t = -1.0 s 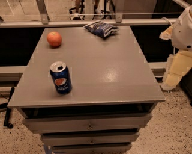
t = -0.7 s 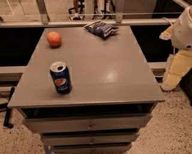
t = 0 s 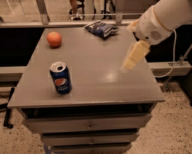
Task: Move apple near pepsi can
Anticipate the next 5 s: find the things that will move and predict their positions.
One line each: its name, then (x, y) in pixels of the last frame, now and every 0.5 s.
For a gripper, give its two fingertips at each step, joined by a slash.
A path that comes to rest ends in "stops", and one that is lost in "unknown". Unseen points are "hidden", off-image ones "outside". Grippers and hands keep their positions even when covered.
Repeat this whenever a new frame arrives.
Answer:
red apple: (54, 39) (54, 39) (54, 39) (54, 39) (54, 39) (54, 39) (54, 39) (54, 39) (55, 39) (59, 38) (66, 34)
robot gripper: (124, 70)/(128, 29) (107, 60)/(114, 24) (103, 58)/(112, 22) (89, 47)/(102, 16) (75, 42)/(90, 16) (62, 41)/(77, 19) (51, 44)/(67, 25) (46, 43)/(59, 29) (48, 41)/(55, 32) (52, 40)/(59, 31) (60, 37)/(67, 26)

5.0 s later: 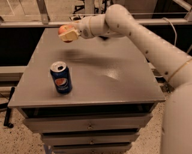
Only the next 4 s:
red apple: (66, 34) (82, 41) (92, 51) (88, 57) (79, 65) (79, 70) (80, 75) stops
robot gripper: (60, 37)/(67, 26) (76, 46)/(82, 32) (86, 58)/(91, 42) (84, 65)/(86, 48) (76, 73)/(76, 55) (76, 77)/(76, 60) (76, 82)/(76, 67) (76, 83)/(75, 66) (76, 85)/(75, 66)

